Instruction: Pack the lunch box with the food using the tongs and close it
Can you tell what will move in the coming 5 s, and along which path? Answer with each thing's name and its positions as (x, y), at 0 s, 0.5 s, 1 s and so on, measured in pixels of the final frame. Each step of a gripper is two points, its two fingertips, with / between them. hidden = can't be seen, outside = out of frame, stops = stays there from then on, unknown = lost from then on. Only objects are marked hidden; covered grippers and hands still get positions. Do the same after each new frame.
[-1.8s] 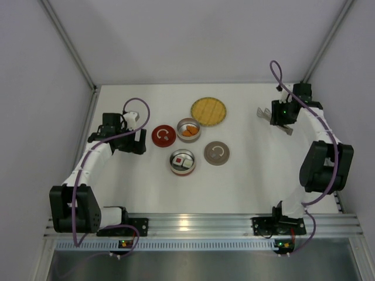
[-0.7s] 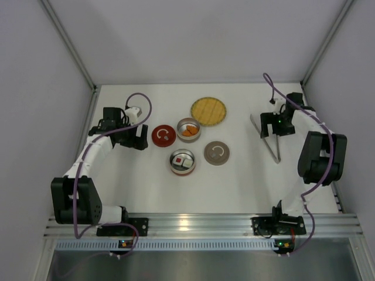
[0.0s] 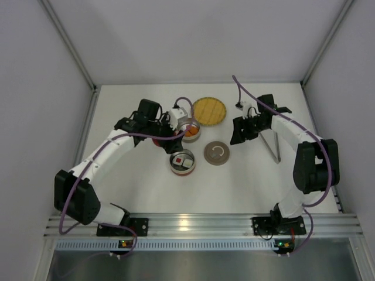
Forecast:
robot's left gripper: (174, 137)/(183, 149) (199, 147)/(204, 152) (201, 150)/(206, 153) (204, 152)/(206, 154) (205, 153)/(206, 153) (206, 153)/(206, 154) (204, 156)/(204, 156) (206, 155)/(206, 155) (201, 153)/(208, 156) (198, 150)/(208, 155) (198, 141)/(205, 152)
robot's right gripper: (231, 143)/(238, 140) (227, 150)/(232, 149) (225, 148)/(229, 148) (221, 148)/(225, 148) (222, 147)/(226, 146) (219, 147)/(223, 147) (218, 149)/(221, 149) (214, 152)/(217, 152) (215, 151)/(218, 150) (216, 149)/(220, 148) (229, 143)/(237, 140)

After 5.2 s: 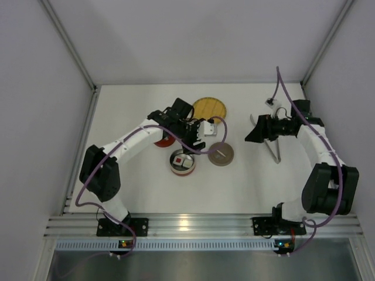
brown round lid: (221, 154) (221, 154) (221, 154) (221, 154) (220, 153) (215, 146) (196, 119) (186, 116) (187, 120) (188, 124) (189, 127)
robot's left gripper: (201, 139)/(200, 154) (219, 143)/(215, 153) (220, 147)/(216, 156) (222, 149)/(218, 157) (223, 152)/(222, 154) (219, 138)/(219, 139) (189, 104)/(190, 104) (184, 113)/(185, 113) (186, 119)/(186, 119) (186, 123)/(187, 123) (186, 123)/(187, 123)
robot's right gripper: (245, 139)/(255, 136) (267, 138)/(276, 139) (268, 138)/(276, 139) (267, 140)/(275, 142) (266, 141)/(274, 144) (267, 144)/(277, 145) (270, 142)/(282, 143) stops

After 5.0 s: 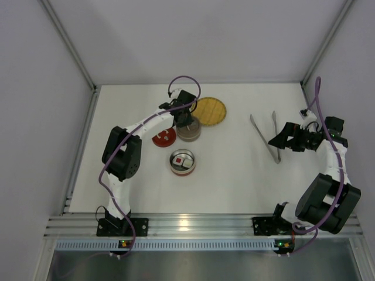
brown round lid: (189, 127) (189, 130) (188, 134) (191, 135) (196, 136) (195, 138) (192, 137) (188, 136) (186, 142) (190, 143) (192, 143)
brown container with orange food: (189, 130) (189, 133) (188, 136) (191, 137) (196, 139) (195, 143) (193, 144) stops
robot's left gripper: (186, 123)/(187, 123) (187, 124)/(187, 124) (189, 131)/(189, 132) (193, 133)/(193, 133) (199, 133)/(199, 134) (195, 139)/(196, 139) (191, 135)/(192, 136) (188, 131)/(189, 131) (184, 137)/(185, 137) (188, 138)/(189, 138) (189, 138)/(190, 138)

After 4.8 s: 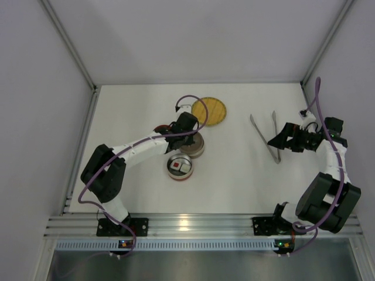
brown round lid: (191, 143) (192, 144) (195, 144) (200, 151) (208, 168) (195, 185) (180, 197) (181, 194) stops
brown container with orange food: (192, 145) (193, 146) (194, 146) (200, 153) (208, 170) (195, 187) (180, 198) stops
robot's left gripper: (189, 138)/(189, 138) (191, 139)/(191, 139) (192, 139)/(192, 139) (202, 146)/(202, 147) (212, 165)/(212, 165) (192, 191)/(192, 191) (182, 196)/(180, 197) (192, 181)/(179, 197) (194, 179)/(186, 190) (194, 181)/(181, 195) (195, 179)/(183, 193)

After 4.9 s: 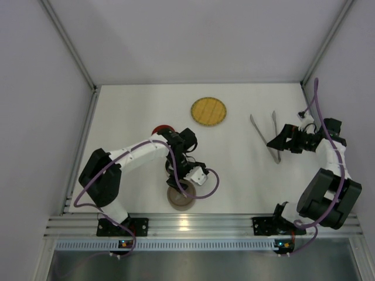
red round lid: (163, 136) (163, 136) (163, 136) (163, 136) (166, 136) (184, 141) (212, 152) (219, 158) (220, 159) (219, 160) (218, 162)
robot's left gripper: (194, 180)/(182, 193) (201, 173)/(192, 187) (169, 112)/(175, 117) (153, 128)/(154, 128) (150, 135)/(153, 135) (176, 135)/(177, 136) (205, 147)/(206, 147) (210, 150)/(211, 151) (210, 151)/(211, 152) (210, 152)/(211, 153) (207, 156)/(209, 156)
robot's right gripper: (268, 144)/(280, 146) (267, 145)/(280, 147) (267, 145)/(280, 147) (253, 138)/(265, 136) (244, 134)/(256, 131) (242, 134)/(252, 131) (235, 147)/(242, 144) (221, 156)/(227, 153) (218, 154)/(224, 151) (215, 154)/(218, 152) (213, 157)/(215, 156)

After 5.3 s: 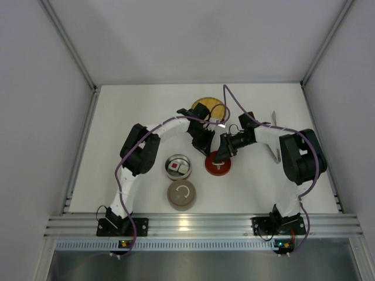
red round lid: (218, 163) (219, 163) (219, 163) (219, 163) (219, 163) (219, 163) (219, 163) (219, 162) (218, 161) (213, 153) (179, 153)
robot's left gripper: (208, 156)/(209, 157) (210, 155)/(211, 156) (202, 149)/(214, 155) (198, 124)/(210, 135) (206, 148)/(213, 167) (215, 155)/(218, 169) (217, 158)/(219, 169) (220, 158)/(222, 166) (219, 159)/(220, 160) (215, 151)/(216, 152) (177, 144)/(178, 145)
robot's right gripper: (213, 161)/(214, 160) (216, 163)/(219, 160) (223, 155)/(227, 149) (238, 153)/(243, 148) (262, 147)/(269, 147) (263, 147)/(270, 147) (263, 147)/(269, 147) stops

